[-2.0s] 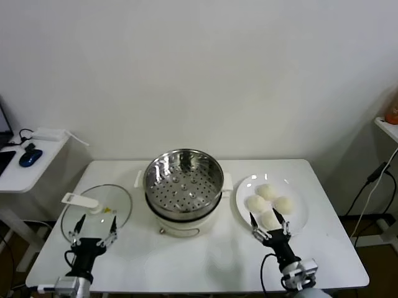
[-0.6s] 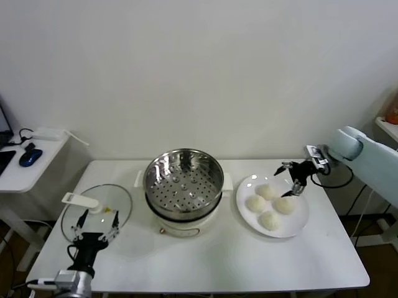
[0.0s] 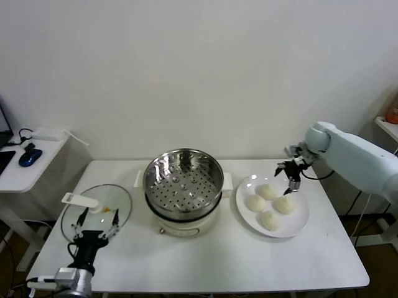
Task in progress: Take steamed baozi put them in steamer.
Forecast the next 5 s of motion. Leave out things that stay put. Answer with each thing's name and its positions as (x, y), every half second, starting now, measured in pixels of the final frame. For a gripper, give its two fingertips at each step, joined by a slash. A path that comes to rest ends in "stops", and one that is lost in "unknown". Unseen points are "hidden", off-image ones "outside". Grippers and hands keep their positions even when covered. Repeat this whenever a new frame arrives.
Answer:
white baozi: (267, 192) (267, 192) (267, 192) (267, 192) (267, 192) (267, 188) (253, 175) (235, 159) (216, 153) (197, 162) (187, 168)
robot's right gripper: (275, 176)/(282, 194) (267, 180)/(274, 198) (263, 182)/(269, 200) (265, 184)/(271, 199) (266, 185)/(270, 199) (266, 181)/(271, 195) (255, 160)/(264, 173) (230, 147)/(245, 156) (198, 151)/(216, 156) (184, 162)/(201, 164) (180, 168)/(197, 170)

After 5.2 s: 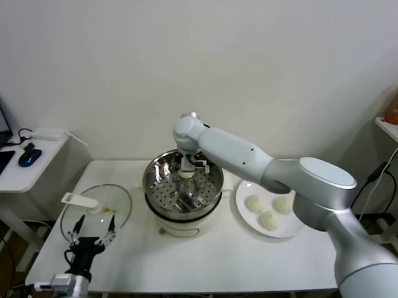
white baozi: (256, 204) (256, 204) (256, 204) (256, 204) (256, 204) (256, 204) (256, 204) (256, 203) (256, 201) (257, 200) (252, 179)
robot's left gripper: (83, 213)/(112, 213) (83, 213)/(112, 213) (82, 210)/(112, 210) (86, 207)/(115, 207) (88, 206)/(117, 207) (87, 208)/(116, 209) (88, 207)/(117, 208) stops
robot's right gripper: (178, 169)/(195, 171) (176, 168)/(197, 170) (184, 161)/(207, 164) (229, 148)/(248, 163) (270, 165)/(279, 186) (267, 184)/(272, 204) (259, 189)/(262, 208) (254, 192)/(257, 210) (253, 195)/(256, 211) (253, 192)/(255, 206) (252, 170)/(254, 184)

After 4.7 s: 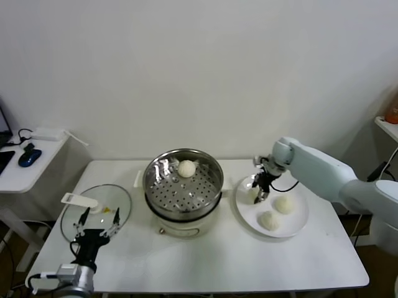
white baozi: (257, 194) (249, 169) (226, 155) (193, 162) (178, 171) (169, 179) (167, 183) stops
robot's right gripper: (254, 185)/(255, 199) (246, 159)/(248, 174) (221, 146)/(224, 162) (187, 156)/(189, 172) (172, 169)/(173, 184) (166, 173)/(166, 189) (165, 174)/(166, 191) (170, 171)/(172, 190) (196, 158)/(200, 178) (249, 162)/(258, 183) (274, 189)/(285, 211)

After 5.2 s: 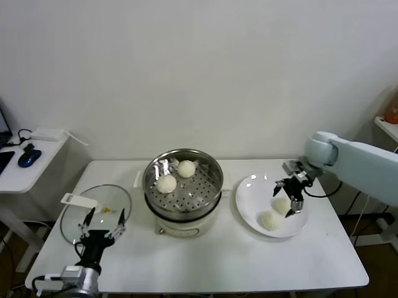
white baozi: (270, 220) (270, 220) (270, 220) (270, 220) (269, 218) (266, 203) (247, 174) (224, 177) (200, 188) (181, 198) (179, 201)
robot's right gripper: (275, 197)/(286, 218) (268, 208)/(279, 228) (265, 210)/(277, 230) (265, 211)/(276, 230) (265, 210)/(274, 226) (262, 195)/(275, 210) (239, 166)/(258, 175) (197, 167)/(219, 170) (175, 185)/(196, 185) (171, 198)/(192, 196) (170, 204)/(191, 202)

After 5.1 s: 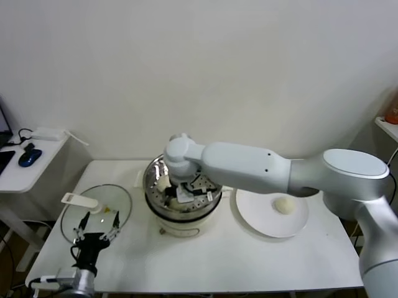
white baozi: (284, 205) (284, 205) (284, 205) (284, 205) (284, 205) (284, 205) (284, 205) (284, 205) (285, 201) (275, 182) (246, 155)
robot's left gripper: (88, 210)/(117, 210) (88, 210)/(116, 209) (93, 206)/(121, 206) (98, 205)/(126, 205) (97, 206)/(124, 207) (96, 207)/(124, 208) (96, 207)/(124, 208) (96, 208)/(124, 209) (96, 208)/(124, 209) (99, 206)/(127, 207) (106, 203)/(133, 205)
robot's right gripper: (169, 204)/(192, 203) (167, 196)/(193, 196) (198, 161)/(219, 176) (258, 154)/(267, 176) (285, 179)/(292, 200) (288, 189)/(295, 209) (283, 193)/(289, 213) (282, 196)/(287, 213) (283, 196)/(288, 211) (275, 176)/(279, 192) (247, 146)/(250, 162)

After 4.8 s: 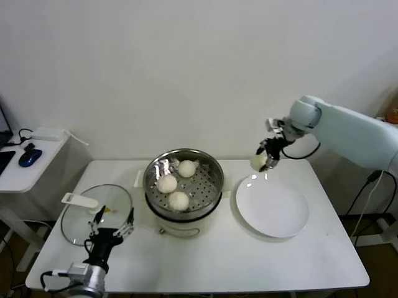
white baozi: (259, 163) (225, 155) (203, 167) (203, 180) (205, 184) stops
robot's left gripper: (103, 205)/(131, 207) (112, 201)/(140, 203) (111, 201)/(139, 203) (112, 202)/(139, 205) (112, 202)/(139, 205) (112, 203)/(139, 205) (110, 204)/(138, 206) (111, 201)/(138, 203) (111, 198)/(139, 200) (109, 199)/(138, 202) (104, 201)/(133, 204)
robot's right gripper: (260, 157)/(263, 173) (224, 142)/(227, 158) (202, 158)/(204, 174) (203, 172)/(207, 188) (205, 175)/(208, 192) (203, 172)/(207, 191) (206, 161)/(210, 181) (220, 143)/(219, 165) (238, 130)/(227, 150) (264, 142)/(244, 155) (276, 179)/(253, 187)

